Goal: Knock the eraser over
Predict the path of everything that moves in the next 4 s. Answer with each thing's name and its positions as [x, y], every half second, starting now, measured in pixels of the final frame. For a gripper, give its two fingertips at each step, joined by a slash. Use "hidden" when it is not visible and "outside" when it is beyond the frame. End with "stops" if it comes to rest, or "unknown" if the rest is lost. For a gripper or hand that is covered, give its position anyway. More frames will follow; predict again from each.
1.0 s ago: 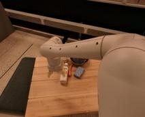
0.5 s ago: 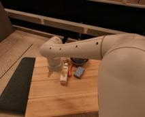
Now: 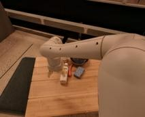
robot's right gripper: [51, 77]/[65, 75] [51, 77]/[65, 75] [51, 77]/[65, 75] [52, 70]/[65, 68] [50, 66]/[63, 66] [50, 67]/[63, 65] [47, 71]/[59, 67] [47, 70]/[58, 66] [45, 65]/[55, 60]

